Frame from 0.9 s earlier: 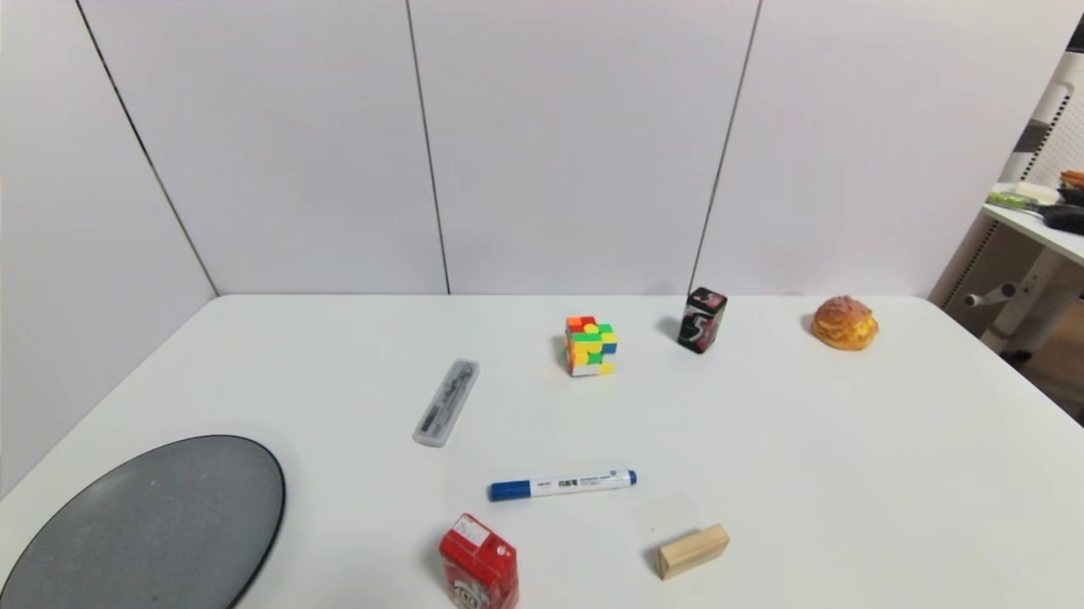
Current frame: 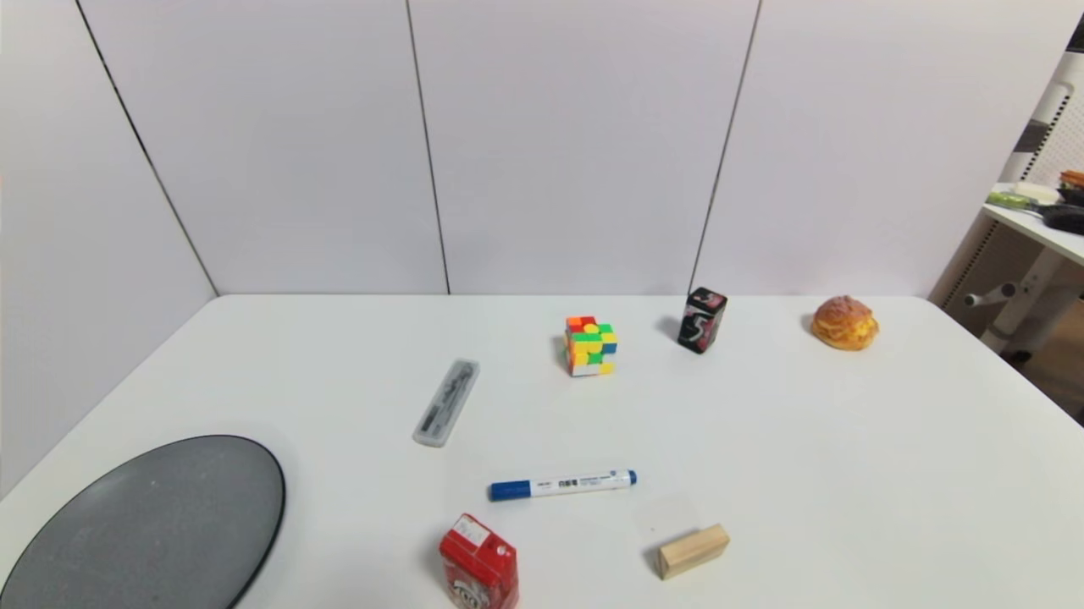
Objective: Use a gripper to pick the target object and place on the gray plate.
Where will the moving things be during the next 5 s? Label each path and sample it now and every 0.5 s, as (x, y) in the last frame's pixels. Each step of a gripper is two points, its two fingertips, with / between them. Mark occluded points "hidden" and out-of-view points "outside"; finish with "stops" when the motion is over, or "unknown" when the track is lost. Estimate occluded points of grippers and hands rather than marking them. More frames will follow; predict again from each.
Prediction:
robot's left gripper: outside outside outside outside/(6, 232) (220, 223)/(304, 260) (346, 293)/(427, 320) (389, 335)/(464, 362) (406, 362)/(476, 385) (416, 372)/(483, 392) (421, 378)/(479, 394) (437, 386)/(459, 392)

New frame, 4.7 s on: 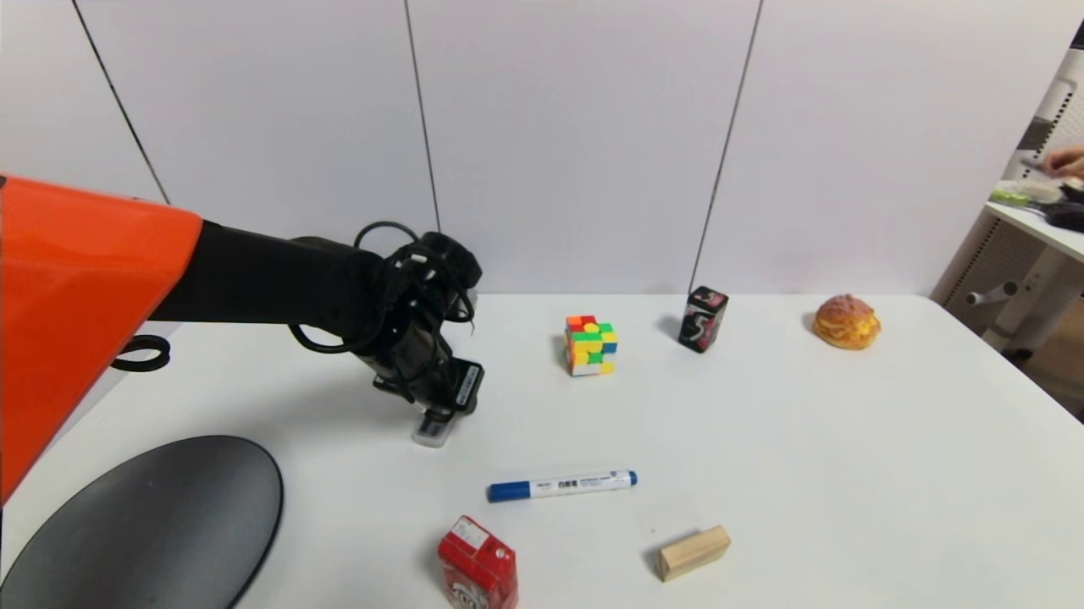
gray translucent pen case: (445, 403) (439, 396) (398, 368) (277, 363) (148, 461) (159, 525) (159, 549) stops
robot's left gripper: (431, 382)/(469, 393) (435, 386)/(457, 392) (418, 345)/(442, 351) (252, 300)/(283, 309) (117, 459)/(154, 465) (143, 501)/(180, 505) (128, 476)/(206, 487) outside/(113, 307) outside outside outside

